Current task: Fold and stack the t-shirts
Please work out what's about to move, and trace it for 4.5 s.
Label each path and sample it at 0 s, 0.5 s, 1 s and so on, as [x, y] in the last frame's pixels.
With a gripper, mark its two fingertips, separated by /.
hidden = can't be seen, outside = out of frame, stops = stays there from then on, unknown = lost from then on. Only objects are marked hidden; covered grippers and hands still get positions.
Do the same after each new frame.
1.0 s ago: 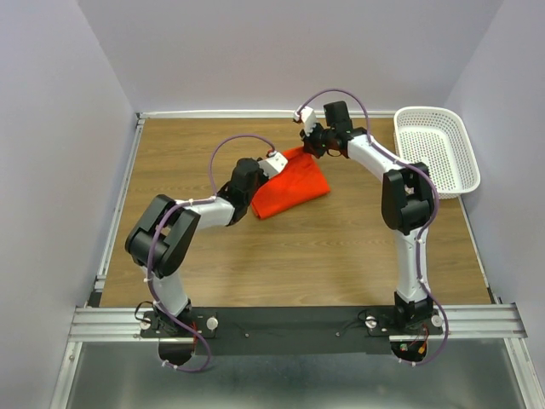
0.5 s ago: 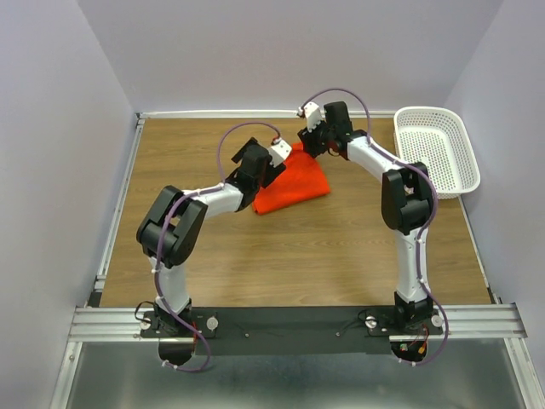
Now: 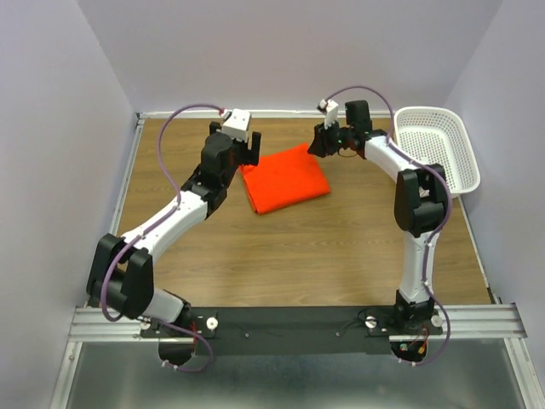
orange t-shirt: [285, 178] [285, 178] [286, 178] [289, 179] [289, 179] [289, 179] [261, 178] [209, 171] [186, 167] [186, 167]
robot's left gripper: [232, 136]/[257, 142] [256, 159]/[263, 159] [248, 160]/[253, 159] [240, 149]/[245, 148] [246, 188]/[261, 185] [260, 197]/[270, 195] [229, 186]/[229, 186] [164, 180]/[164, 180] [124, 168]/[135, 163] [130, 141]/[162, 139]
robot's right gripper: [306, 152]/[311, 149] [299, 176]/[301, 175] [306, 181]/[308, 181] [311, 182]/[315, 181] [322, 172]/[333, 163] [326, 183]/[337, 174] [330, 179]/[341, 169] [333, 180]/[344, 170] [334, 181]/[344, 170] [360, 172]/[386, 159]

